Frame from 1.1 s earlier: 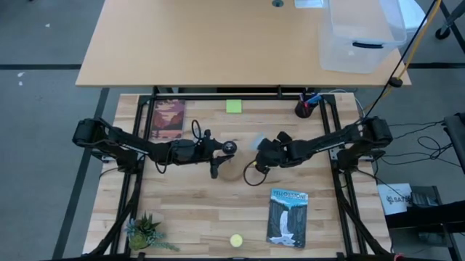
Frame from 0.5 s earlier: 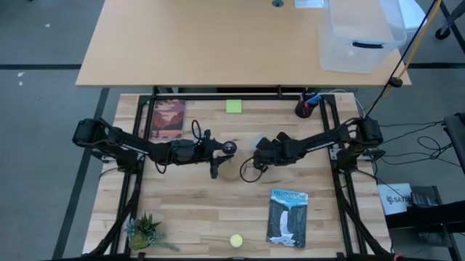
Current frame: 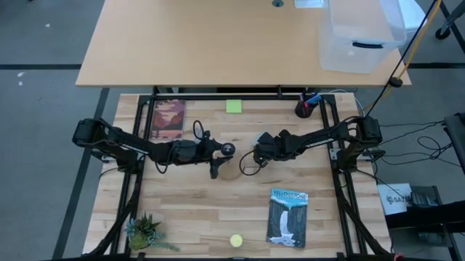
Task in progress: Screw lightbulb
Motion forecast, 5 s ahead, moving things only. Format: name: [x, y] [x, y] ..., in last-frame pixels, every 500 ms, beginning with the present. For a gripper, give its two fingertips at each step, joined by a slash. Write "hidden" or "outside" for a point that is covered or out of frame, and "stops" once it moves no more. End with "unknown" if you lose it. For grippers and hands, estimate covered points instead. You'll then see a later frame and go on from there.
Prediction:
white light bulb: [264, 143] [264, 143] [264, 143] [264, 143] [265, 143] [265, 143] [265, 143] [265, 143] [262, 145] [260, 150] [259, 160]
robot's left gripper: [231, 148]/[233, 157] [231, 146]/[234, 158] [228, 143]/[233, 155] [231, 145]/[233, 157] [231, 145]/[234, 157] [215, 147]/[218, 159] [206, 153]/[208, 165] [195, 154]/[196, 158] [185, 150]/[185, 150] [180, 146]/[180, 146] [179, 146]/[179, 146]
robot's right gripper: [265, 150]/[270, 145] [265, 150]/[270, 145] [265, 150]/[271, 145] [266, 151]/[272, 146] [268, 150]/[273, 145] [270, 149]/[275, 144] [268, 152]/[273, 146] [265, 151]/[271, 144] [265, 147]/[270, 138] [285, 141]/[286, 139] [294, 145]/[294, 145]

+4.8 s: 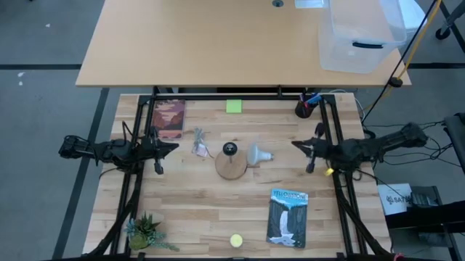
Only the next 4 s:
white light bulb: [259, 155] [260, 167] [266, 175] [269, 176] stops
robot's right gripper: [291, 143]/[291, 143] [294, 151]/[294, 151] [293, 157]/[293, 157] [294, 163]/[294, 163] stops

